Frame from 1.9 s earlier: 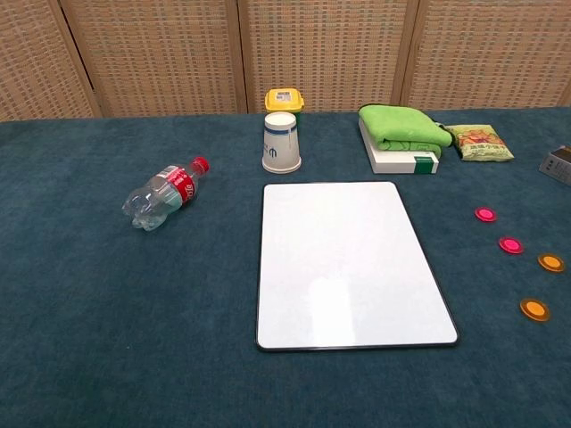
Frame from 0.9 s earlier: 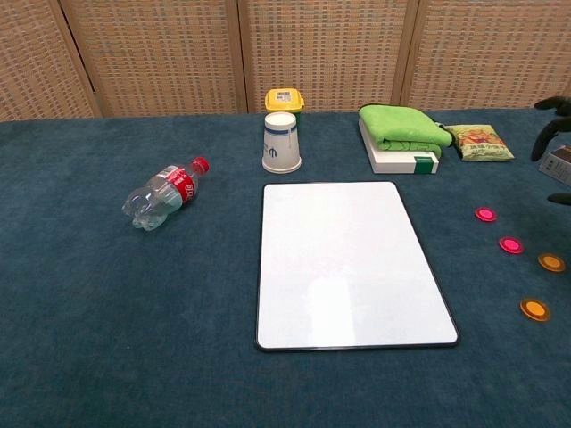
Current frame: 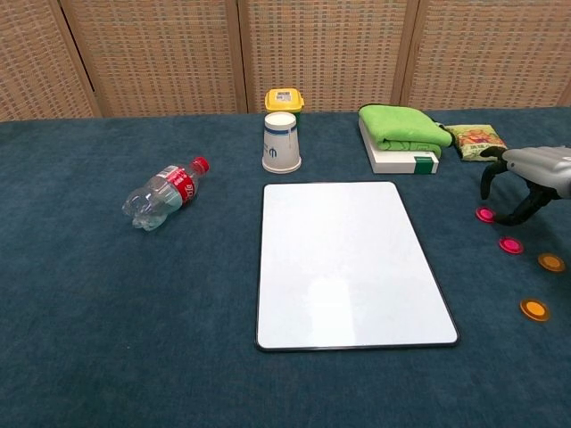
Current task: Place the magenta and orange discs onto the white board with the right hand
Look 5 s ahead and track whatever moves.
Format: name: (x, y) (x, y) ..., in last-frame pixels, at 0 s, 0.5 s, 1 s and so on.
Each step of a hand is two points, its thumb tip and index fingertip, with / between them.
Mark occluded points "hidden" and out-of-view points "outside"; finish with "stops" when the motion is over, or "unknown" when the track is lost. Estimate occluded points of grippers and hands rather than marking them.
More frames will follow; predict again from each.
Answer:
magenta disc: (485, 214) (485, 214) (485, 214) (486, 216) (450, 202) (361, 209) (307, 236) (297, 253) stops
right robot hand: (495, 218)/(484, 198) (491, 219)/(482, 199) (487, 224)/(479, 204) (485, 226)/(479, 208) (450, 213)/(444, 196) (361, 221)/(353, 202) (329, 231)/(310, 196) (393, 209)/(373, 175) (468, 220)/(454, 199) (493, 244)/(480, 221) (508, 255)/(494, 233)

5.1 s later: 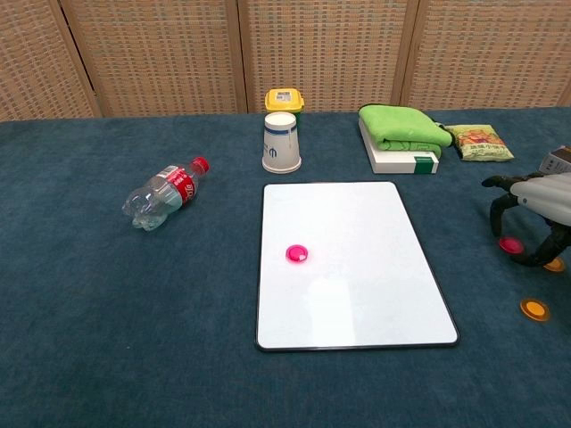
magenta disc: (510, 244) (511, 246) (515, 245) (452, 229) (371, 244) (359, 251) stops
right robot hand: (512, 257)/(497, 235) (515, 257)/(502, 237) (517, 257)/(509, 237) (457, 241)/(447, 221) (376, 257)/(366, 236) (368, 259)/(347, 230) (408, 230)/(377, 186) (517, 247)/(494, 215) (550, 266)/(530, 238) (551, 274)/(535, 248) (552, 277)/(542, 255)

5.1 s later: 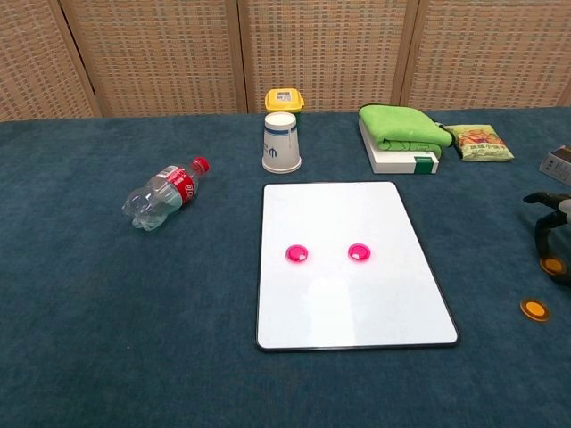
orange disc: (553, 265) (524, 252) (386, 259) (309, 271) (274, 273) (265, 276) stops
right robot hand: (552, 277)/(543, 257) (524, 265)/(515, 243) (388, 274)/(377, 251) (311, 286)/(300, 263) (277, 287)/(266, 265) (308, 274)/(278, 229) (444, 250)/(416, 214) (541, 294)/(513, 259) (549, 318)/(520, 285) (545, 326)/(518, 294) (546, 327)/(524, 299)

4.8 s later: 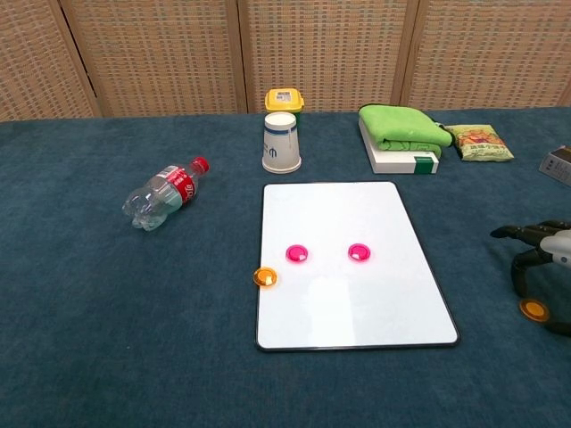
orange disc: (534, 309) (534, 314) (500, 301) (391, 289) (320, 280) (314, 274) (323, 272) stops
right robot hand: (546, 326)/(522, 297) (545, 328)/(527, 302) (510, 315)/(494, 289) (399, 303)/(387, 278) (327, 293)/(319, 269) (319, 287)/(313, 264) (328, 284)/(322, 263) (329, 283)/(320, 261) (328, 276)/(315, 253) (418, 214)/(383, 157) outside

